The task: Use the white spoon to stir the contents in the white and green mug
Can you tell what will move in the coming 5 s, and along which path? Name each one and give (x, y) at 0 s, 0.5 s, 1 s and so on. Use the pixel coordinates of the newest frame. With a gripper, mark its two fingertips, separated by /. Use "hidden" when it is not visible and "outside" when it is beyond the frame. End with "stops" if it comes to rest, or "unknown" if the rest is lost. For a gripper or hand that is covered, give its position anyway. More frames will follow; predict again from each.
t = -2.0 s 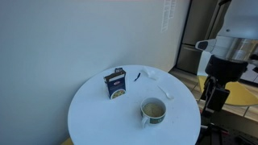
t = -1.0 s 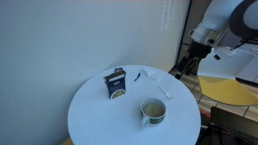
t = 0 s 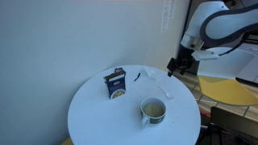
white plastic spoon: (166, 93) (166, 93) (166, 93) (166, 93) (166, 93) (166, 93) (166, 92) (166, 90) (171, 80) (167, 80) (156, 88)
gripper: (180, 74)/(170, 76) (177, 78)/(165, 80) (172, 82)/(161, 84) (168, 84)/(158, 86) (167, 86)/(156, 88) (165, 87)/(155, 90) (161, 88)/(158, 88) (160, 86)/(159, 87) (165, 71)/(164, 71) (162, 66)/(161, 67) (148, 75)/(147, 75)

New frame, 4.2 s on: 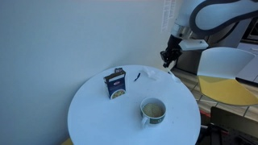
white plastic spoon: (173, 76) (162, 83) (152, 90) (152, 97) (153, 104) (153, 106) (151, 103) (150, 109) (152, 108) (151, 107) (149, 109)
gripper: (166, 67)/(165, 67) (157, 69)/(156, 70) (144, 78)/(143, 79) (141, 84)/(140, 85) (145, 90)/(144, 90) (147, 91)/(146, 92) (145, 89)/(144, 90) (143, 96)/(142, 97) (145, 95)/(144, 96) (144, 95)/(144, 96) (141, 97)/(140, 99)

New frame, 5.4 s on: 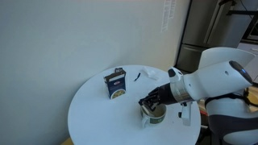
white plastic spoon: (149, 113) (148, 109) (148, 109) (147, 108) (147, 108) (146, 104) (145, 100) (145, 93) (149, 86) (152, 90) (154, 91)
gripper: (141, 102)/(140, 103) (141, 98)/(141, 99) (140, 96)/(140, 98) (141, 98)/(140, 100) (140, 95)/(139, 96) (140, 98)/(139, 99) (139, 92)/(138, 93) (139, 77)/(138, 78) (144, 69)/(143, 70) (149, 74)/(148, 75) (148, 80)/(147, 81)

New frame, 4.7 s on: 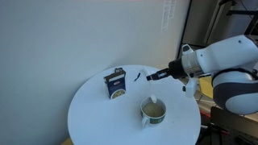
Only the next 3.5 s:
white plastic spoon: (152, 93) (155, 89) (158, 85) (166, 81) (169, 91) (171, 100) (172, 102) (172, 102)
gripper: (149, 78)/(148, 78) (149, 79)/(148, 79) (155, 70)/(154, 70) (161, 69)/(160, 68) (164, 79)/(163, 79) (166, 91)/(164, 91) (168, 92)/(162, 94) (169, 80)/(159, 84)

